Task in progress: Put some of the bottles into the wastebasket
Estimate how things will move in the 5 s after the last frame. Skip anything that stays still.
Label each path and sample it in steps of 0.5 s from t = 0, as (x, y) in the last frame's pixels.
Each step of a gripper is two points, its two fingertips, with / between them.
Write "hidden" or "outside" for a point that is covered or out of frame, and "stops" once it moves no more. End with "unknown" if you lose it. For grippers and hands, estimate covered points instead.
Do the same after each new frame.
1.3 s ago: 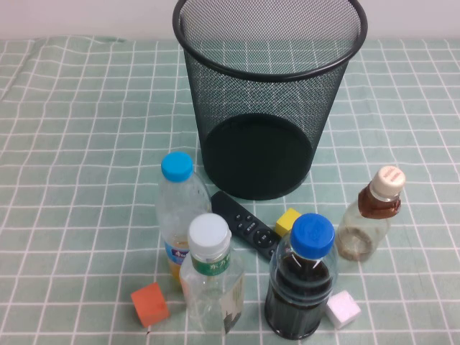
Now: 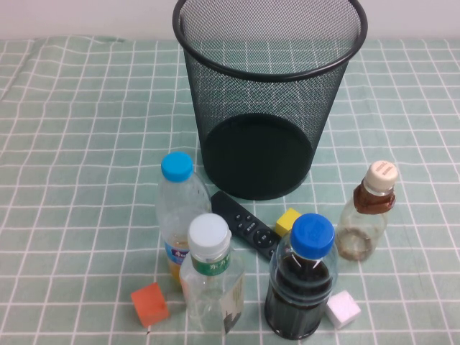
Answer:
clear bottle with white cap and green label: (212, 275) (212, 275) (212, 275) (212, 275) (214, 273) (228, 277) (241, 261) (234, 197) (245, 107) (260, 11) (261, 48)
robot's left gripper: outside (82, 272)/(82, 272) (245, 293)/(245, 293) (239, 255)/(280, 307) (241, 262)/(266, 289) (285, 266)/(310, 296) (294, 296)/(317, 336) (313, 231)/(342, 280) outside outside (319, 34)/(352, 52)

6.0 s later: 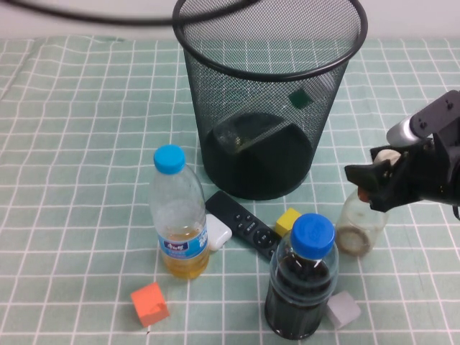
clear bottle with white cap and green label: (262, 121) (261, 125) (259, 128) (257, 132) (259, 129) stops
small bottle with cream cap and brown label: (367, 206) (332, 159) (297, 112) (262, 65) (270, 112) (279, 149) (286, 147) stops
robot's left gripper: outside (122, 141)/(122, 141) (110, 309)/(111, 309) (113, 328)/(113, 328) (113, 329)/(113, 329) (113, 329)/(113, 329) (113, 329)/(113, 329) (113, 329)/(113, 329) (113, 329)/(113, 329) (113, 329)/(113, 329) (108, 319)/(108, 319)
robot's right gripper: (359, 185)/(376, 172) (433, 107)/(453, 101) outside (254, 34)/(276, 27) outside outside outside outside outside outside outside

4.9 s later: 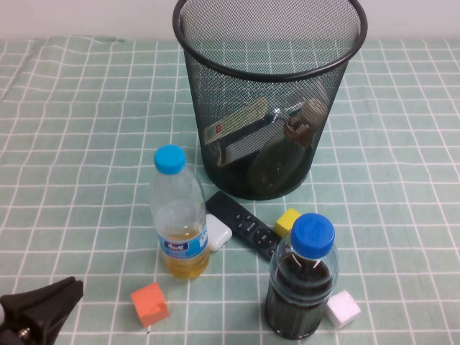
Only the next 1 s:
robot's left gripper: (113, 328)/(113, 328) (40, 274)/(40, 274) outside

